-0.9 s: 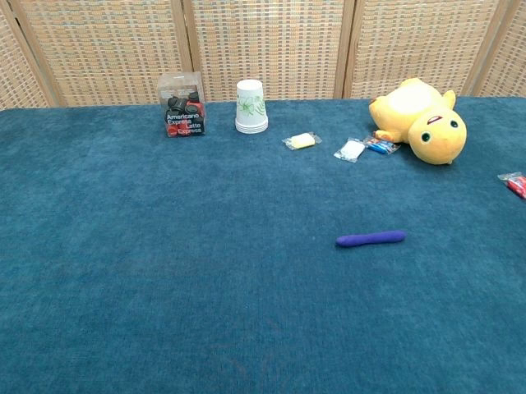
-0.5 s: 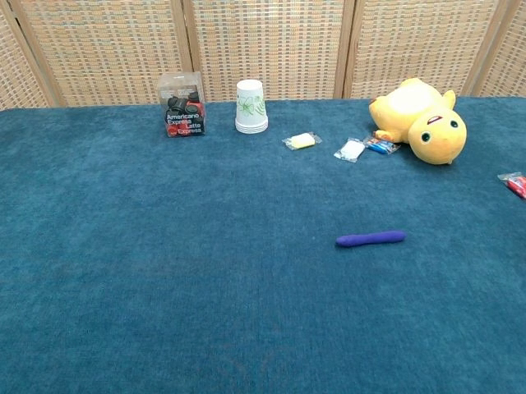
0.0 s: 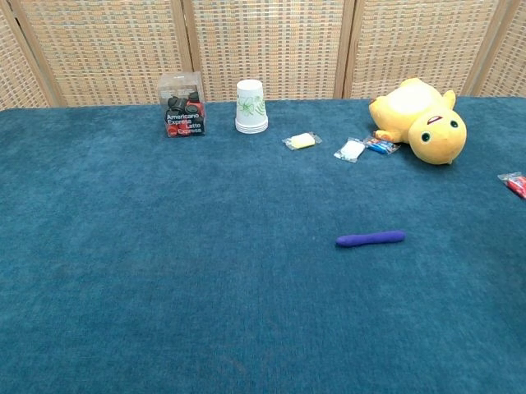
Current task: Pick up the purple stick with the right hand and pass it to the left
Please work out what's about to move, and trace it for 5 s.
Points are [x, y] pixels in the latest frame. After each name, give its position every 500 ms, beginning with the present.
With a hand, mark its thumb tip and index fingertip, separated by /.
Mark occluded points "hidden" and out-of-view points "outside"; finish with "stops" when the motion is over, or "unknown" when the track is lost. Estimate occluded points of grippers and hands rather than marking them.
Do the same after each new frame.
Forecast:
purple clay stick: [371, 239] [371, 239] [371, 239] [371, 239] [371, 239] [370, 239] [351, 219] [296, 171] [258, 160] [248, 159] [253, 160]
left robot hand: outside outside outside outside outside outside outside outside [110, 133]/[146, 78] [169, 172]/[199, 126] [216, 176]/[238, 142]
right robot hand: outside [437, 214]/[411, 182] [408, 230]/[389, 207] [385, 242]/[371, 224] [378, 246]/[368, 232] [375, 244]/[369, 233] [355, 224]/[353, 215] [302, 176]/[302, 167] [263, 165]/[263, 157] [252, 165]/[254, 156] [257, 165]/[258, 157]

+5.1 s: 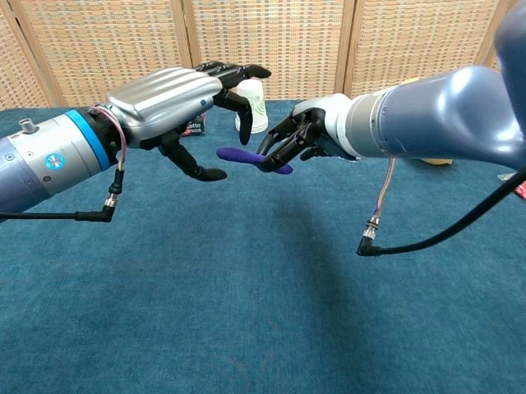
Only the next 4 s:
purple clay stick: [254, 160] [258, 162] [259, 165] [260, 166] [259, 168] [260, 164] [263, 159] [265, 143] [255, 109]
left robot hand: [224, 175]/[244, 143] [231, 171]/[247, 142] [237, 171]/[250, 144] [243, 169]/[255, 145] [248, 167]/[257, 149] [250, 160]/[254, 150] [248, 148]/[249, 140] [235, 116]/[235, 107] [203, 59]/[203, 48]
right robot hand: [258, 165]/[260, 157] [262, 167]/[264, 159] [262, 171]/[263, 162] [261, 173]/[262, 164] [259, 175]/[261, 166] [261, 174]/[263, 165] [267, 172]/[270, 163] [287, 177]/[290, 168] [312, 185]/[315, 176]

